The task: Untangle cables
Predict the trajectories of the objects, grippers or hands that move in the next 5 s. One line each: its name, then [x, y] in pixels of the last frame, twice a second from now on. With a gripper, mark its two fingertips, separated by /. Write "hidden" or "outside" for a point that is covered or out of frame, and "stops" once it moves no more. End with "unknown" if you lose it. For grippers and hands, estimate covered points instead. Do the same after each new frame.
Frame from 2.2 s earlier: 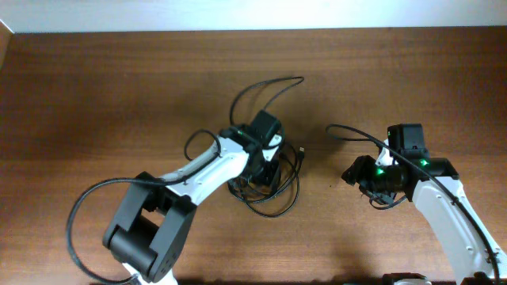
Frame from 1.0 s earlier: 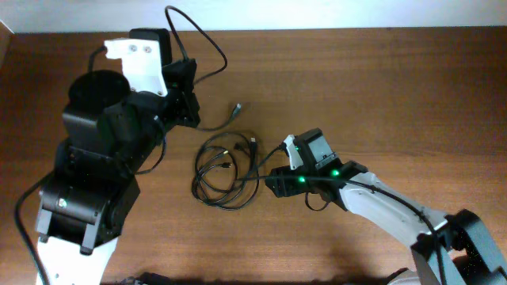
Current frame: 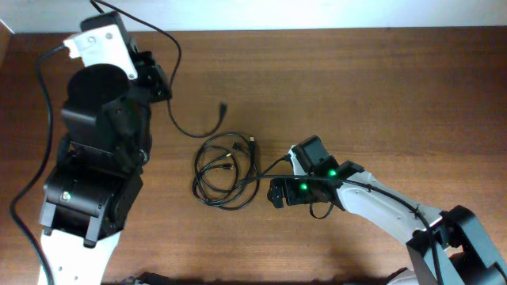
black cable with dark plugs: [161, 65] hidden [57, 91] [59, 82] [63, 87] [62, 89] hidden [62, 89] stops
robot's left gripper: [132, 44]/[132, 44] outside [80, 98]/[80, 98] [34, 43]/[34, 43] [57, 120]/[92, 105] [65, 82]/[102, 59] [130, 102]/[175, 91] [158, 157]/[198, 148] [185, 220]/[200, 195] [206, 207]/[212, 192] [206, 205]/[209, 197]
robot's right gripper: [269, 197]/[300, 192] [269, 197]/[300, 192] [269, 197]/[300, 192] [269, 197]/[300, 192] [269, 197]/[300, 192] [269, 197]/[300, 192] [271, 211]/[302, 206] [304, 197]/[339, 179] [304, 197]/[339, 180] [290, 197]/[324, 184] [288, 200]/[321, 186]

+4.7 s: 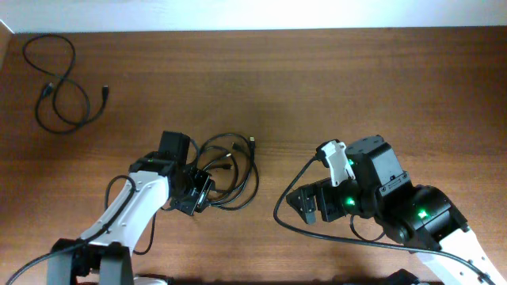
long black cable: [226, 173] [226, 171] [233, 164] [233, 151] [233, 139] [225, 125] [173, 102] [117, 92] [166, 132] [186, 150] [204, 164]
coiled black cable with silver plug: [228, 170] [229, 169] [235, 165] [230, 162] [226, 159] [220, 157] [211, 155] [203, 154] [192, 154] stops
robot's left gripper: [207, 204]/[213, 191] [205, 200]/[207, 197] [211, 192]/[211, 192] [215, 149]/[215, 149] [205, 143]/[205, 143] [201, 128]/[201, 128] [117, 96]/[117, 96] [38, 89]/[38, 89] [125, 133]/[125, 133] [191, 162]/[191, 162] [195, 171]/[203, 167]
robot's right gripper: [289, 199]/[322, 186] [288, 200]/[321, 187] [289, 201]/[322, 188] [289, 203]/[323, 190] [286, 201]/[320, 193] [282, 201]/[314, 195] [283, 200]/[316, 194] [283, 199]/[317, 193] stops

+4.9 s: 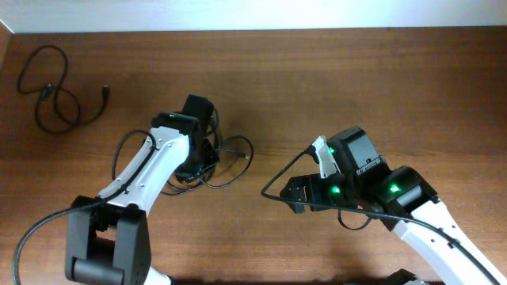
long black cable: [203, 164] [206, 165] [210, 166] [214, 167] [219, 168] [220, 169] [220, 168] [222, 165] [226, 154] [218, 111] [174, 95]
coiled black cable with silver plug: [194, 152] [194, 152] [194, 152] [195, 151] [196, 150] [196, 150] [196, 149] [196, 147] [198, 146] [202, 145] [202, 145]
robot's left gripper: [197, 176]/[203, 172] [191, 169]/[206, 162] [195, 172]/[206, 168] [196, 174]/[211, 169] [215, 172]/[223, 171] [206, 171]/[217, 170] [204, 158]/[224, 160] [223, 124]/[241, 136] [238, 128]/[238, 128] [168, 48]/[168, 48] [112, 45]/[112, 45]
robot's right gripper: [282, 196]/[316, 190] [282, 196]/[316, 190] [283, 195]/[318, 189] [284, 194]/[318, 188] [284, 194]/[318, 188] [285, 194]/[319, 188] [284, 192]/[318, 186] stops

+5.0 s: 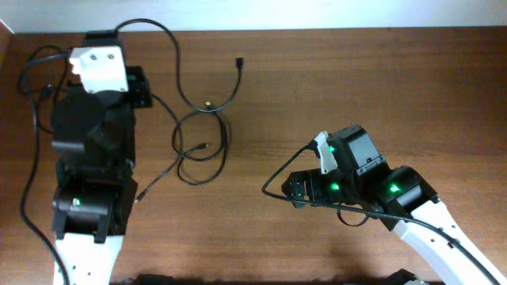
long black cable: [174, 95] [128, 67] [155, 97] [147, 77] [143, 60] [149, 59] [158, 70] stops
robot's left gripper: [112, 45]/[112, 45] [60, 21]/[60, 21] [112, 63]/[112, 63] [87, 17]/[87, 17] [100, 6]/[100, 6] [124, 31]/[124, 31] [106, 27]/[142, 22] [98, 17]/[137, 16] [190, 110]/[218, 103] [211, 123]/[245, 123] [217, 136]/[246, 136]

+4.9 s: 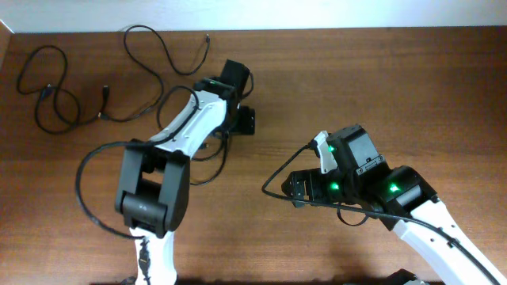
coiled black cable with silver plug: [202, 145] [200, 150] [198, 155] [127, 146] [73, 178] [57, 188] [62, 202] [62, 202] [61, 206] [66, 192] [72, 178]
robot's left gripper: [219, 130]/[247, 129] [216, 150]/[237, 150] [224, 155]/[224, 155] [155, 111]/[155, 111] [56, 159]/[56, 159] [39, 170]/[39, 170] [45, 194]/[54, 162] [55, 191]/[65, 169] [51, 202]/[55, 191] [64, 162]/[66, 158] [67, 152]/[81, 120]

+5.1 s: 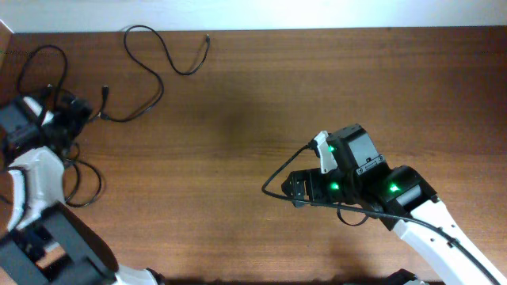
long black cable: [155, 73] [155, 73] [155, 73] [155, 73] [140, 66] [122, 56] [103, 54] [160, 68] [168, 77] [161, 75] [161, 88]
coiled black cable with silver plug: [73, 176] [52, 179] [44, 180] stops
robot's left gripper: [69, 133]/[87, 103] [112, 93]/[148, 79] [122, 101]/[149, 90] [132, 110]/[156, 113] [147, 109]/[147, 109] [102, 64]/[102, 64] [120, 55]/[120, 55] [175, 80]/[175, 80] [172, 80]/[172, 80] [149, 71]/[149, 71] [148, 80]/[150, 79]

